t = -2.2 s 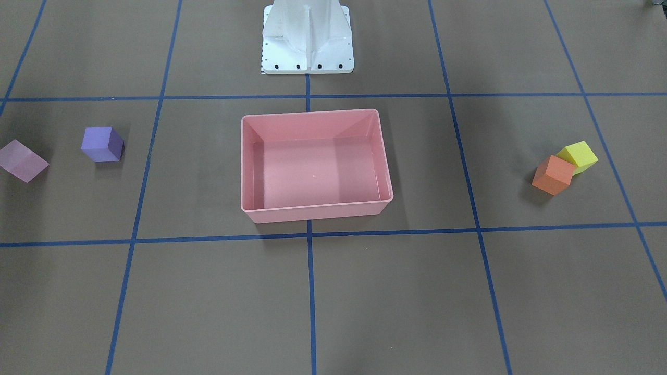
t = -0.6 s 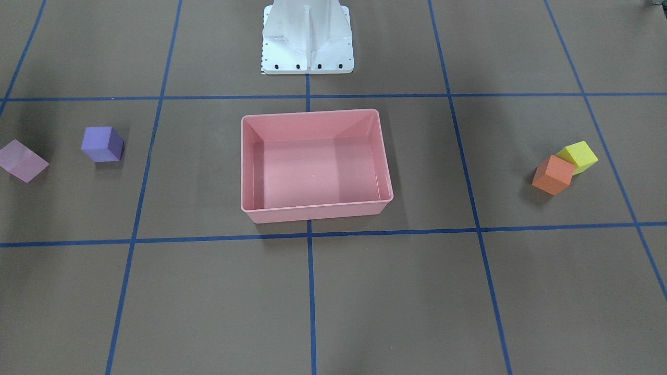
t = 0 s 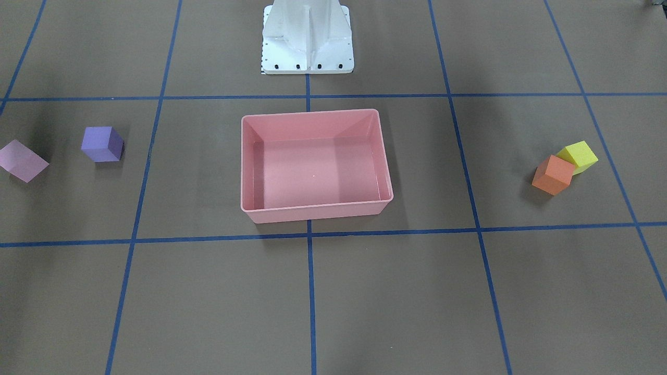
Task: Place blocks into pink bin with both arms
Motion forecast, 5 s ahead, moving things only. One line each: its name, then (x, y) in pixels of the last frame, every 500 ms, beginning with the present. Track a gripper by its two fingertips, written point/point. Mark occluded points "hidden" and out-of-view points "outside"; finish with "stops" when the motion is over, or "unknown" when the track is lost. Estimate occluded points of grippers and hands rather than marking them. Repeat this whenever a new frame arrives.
light pink block: (23, 160) (23, 160) (23, 160) (23, 160) (23, 160) (26, 160) (33, 163) (58, 176) (118, 163) (188, 143) (236, 140)
robot's left gripper: outside outside/(650, 130) outside/(635, 134) outside/(634, 134) outside/(634, 134) outside/(634, 133) (648, 148)/(608, 142) (622, 151)/(583, 148) (605, 161)/(568, 154) (586, 176)/(550, 164) (584, 178)/(549, 166)
robot's right gripper: outside (12, 152)/outside (26, 138)/outside (32, 141)/outside (28, 147)/outside (27, 150)/outside (39, 148)/(16, 164) (66, 164)/(40, 176) (115, 161)/(90, 168) (198, 138)/(175, 141) (255, 127)/(230, 128)

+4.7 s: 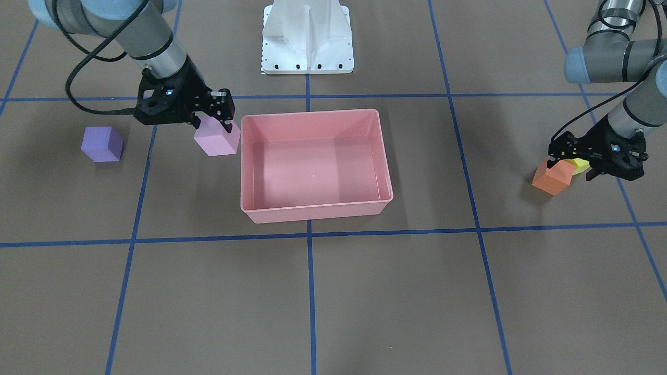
light pink block: (217, 135) (250, 143) (284, 151) (290, 155) stops
orange block: (553, 175) (553, 175) (553, 175) (553, 175) (552, 175) (551, 175) (521, 170) (480, 162) (416, 151) (368, 147) (349, 154)
robot's left gripper: (585, 177)/(549, 165) (583, 178)/(548, 166) (575, 177)/(540, 164) (570, 177)/(536, 163) (571, 177)/(537, 164) (566, 177)/(540, 167) (545, 173)/(526, 166) (495, 161)/(474, 156) (418, 143)/(396, 140) (378, 142)/(356, 140) (359, 148)/(338, 147)
robot's right gripper: (229, 131)/(205, 133) (271, 132)/(247, 133) (288, 132)/(259, 133) (293, 132)/(256, 133) (293, 131)/(255, 132) (279, 135)/(241, 136) (191, 140)/(150, 136) (122, 138)/(80, 134) (106, 147)/(66, 146) (110, 148)/(71, 147) (119, 144)/(81, 143)

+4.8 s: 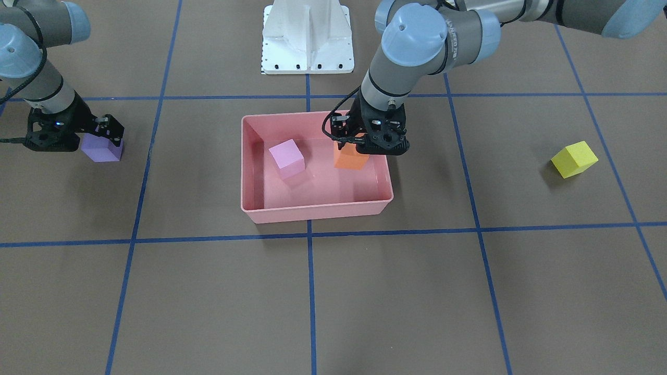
purple block: (102, 144) (109, 144) (116, 145) (157, 140) (230, 130) (277, 125) (304, 124) (314, 129) (310, 138) stops
orange block: (351, 152) (343, 157) (335, 162) stops
robot's left gripper: (363, 147)/(341, 146) (354, 151)/(333, 150) (362, 148)/(325, 146) (429, 138)/(391, 135) (548, 140)/(509, 132) (604, 146)/(565, 141) (613, 148)/(576, 150) (612, 148)/(578, 155) (611, 153)/(578, 160) (608, 156)/(576, 162) (600, 159)/(569, 165)
robot's right gripper: (117, 144)/(79, 144) (120, 144)/(82, 143) (118, 145)/(93, 144) (164, 148)/(138, 147) (248, 133)/(221, 129) (314, 121)/(290, 117) (324, 125)/(301, 121) (324, 126)/(300, 121) (328, 123)/(293, 116) (298, 123)/(261, 117) (260, 137)/(223, 128)

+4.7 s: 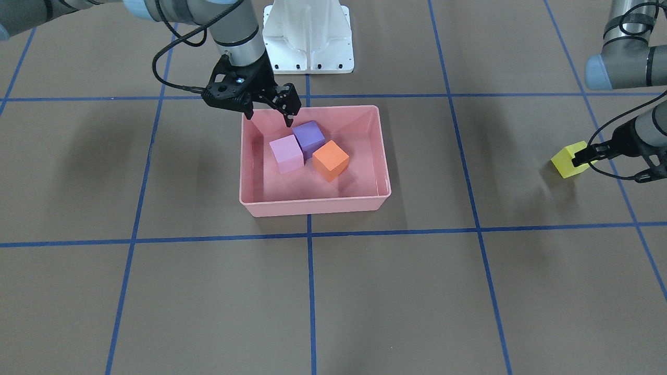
yellow block: (573, 159) (562, 161) (551, 162) (508, 157) (434, 147) (362, 137) (355, 129) (350, 127) (351, 137) (352, 147) (352, 148)
robot's left gripper: (604, 157)/(573, 163) (594, 161)/(564, 166) (576, 163)/(558, 166) (527, 171)/(510, 176) (431, 156)/(414, 163) (371, 139)/(353, 147) (358, 131)/(341, 139) (366, 125)/(345, 135) (381, 117)/(353, 132) (452, 136)/(415, 141) (582, 144)/(540, 137)
robot's right gripper: (277, 130)/(240, 123) (256, 139)/(218, 130) (238, 146)/(199, 138) (179, 152)/(138, 145) (135, 158)/(91, 154) (124, 160)/(79, 157) (125, 161)/(80, 158) (127, 161)/(82, 158) (130, 161)/(85, 158) (88, 163)/(41, 162) outside

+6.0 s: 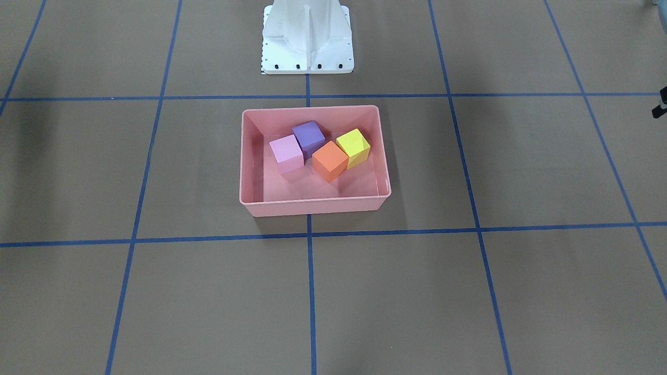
robot's left gripper: outside/(655, 116) outside/(655, 115) outside/(657, 120) outside/(666, 124) outside outside/(666, 126) outside/(664, 124) outside/(664, 123) stops

